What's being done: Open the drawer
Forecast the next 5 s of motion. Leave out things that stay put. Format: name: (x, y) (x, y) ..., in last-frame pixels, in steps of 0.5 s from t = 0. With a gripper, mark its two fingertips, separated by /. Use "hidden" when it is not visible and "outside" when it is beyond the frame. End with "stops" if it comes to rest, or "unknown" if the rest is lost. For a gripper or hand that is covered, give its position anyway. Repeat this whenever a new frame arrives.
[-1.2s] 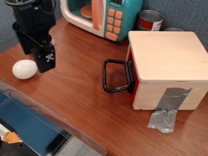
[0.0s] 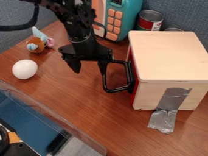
wooden drawer with red front and black handle: (154, 75) (154, 75) (154, 75) (154, 75) (154, 75) (146, 75) (130, 74) (115, 74) (112, 74) stops
red arch block: hidden hidden hidden hidden hidden hidden (127, 67) (111, 67) (109, 67) stops
blue cloth: hidden hidden hidden hidden hidden hidden (139, 69) (124, 69) (121, 69) stops
black robot gripper: (78, 73)/(103, 75) (86, 71)/(111, 68) (93, 80)/(118, 77) (97, 86)/(116, 84) (100, 87)/(110, 85) (94, 87)/(101, 86) (78, 88)/(85, 87) (62, 85)/(69, 85) (59, 83)/(67, 82) (64, 75)/(78, 76) (69, 67)/(89, 70)

